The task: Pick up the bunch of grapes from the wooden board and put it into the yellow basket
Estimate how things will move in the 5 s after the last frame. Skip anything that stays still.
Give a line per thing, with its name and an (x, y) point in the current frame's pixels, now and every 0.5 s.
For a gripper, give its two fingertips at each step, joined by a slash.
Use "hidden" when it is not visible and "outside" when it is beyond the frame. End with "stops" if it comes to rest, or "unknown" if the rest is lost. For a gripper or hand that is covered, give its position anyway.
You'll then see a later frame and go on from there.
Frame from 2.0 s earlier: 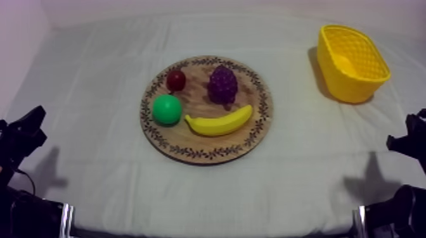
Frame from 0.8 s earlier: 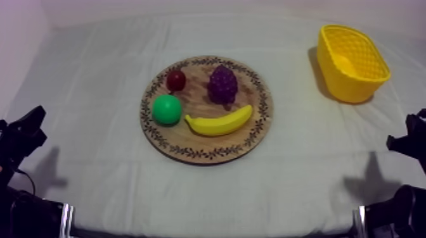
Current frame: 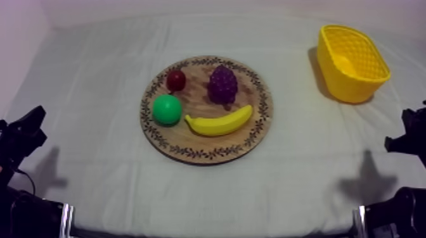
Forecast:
robot's right gripper: (409, 119)/(410, 119) (407, 81)/(407, 81) (389, 37)/(390, 37) (353, 1)/(353, 0) outside outside (227, 17)/(229, 16) (225, 29)/(242, 24) (215, 33)/(253, 23) (214, 62)/(252, 47) (214, 78)/(249, 63)

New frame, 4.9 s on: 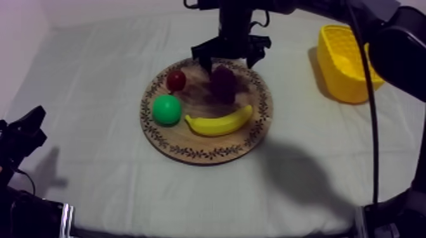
purple bunch of grapes: (223, 86) (223, 86) (225, 86) (232, 60) (258, 25) (309, 10) (349, 7) (360, 26) (360, 41) (355, 60) (352, 70)
robot's right gripper: (215, 75)/(251, 60) (210, 86)/(243, 72) (216, 85)/(240, 76) (219, 61)/(243, 51) (243, 18)/(270, 11) outside (339, 2)/(363, 0) (348, 27)/(370, 25) (350, 40)/(370, 39) (345, 46)/(371, 46) (349, 37)/(379, 37)

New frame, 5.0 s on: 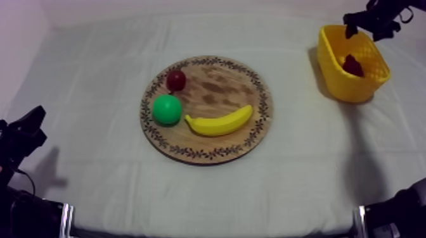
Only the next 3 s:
robot's right gripper: (349, 37)/(379, 37) (362, 36)/(388, 35) (376, 53)/(402, 53) (387, 81)/(411, 83) (391, 108)/(412, 110) (395, 119)/(406, 119) (402, 120)/(403, 120)

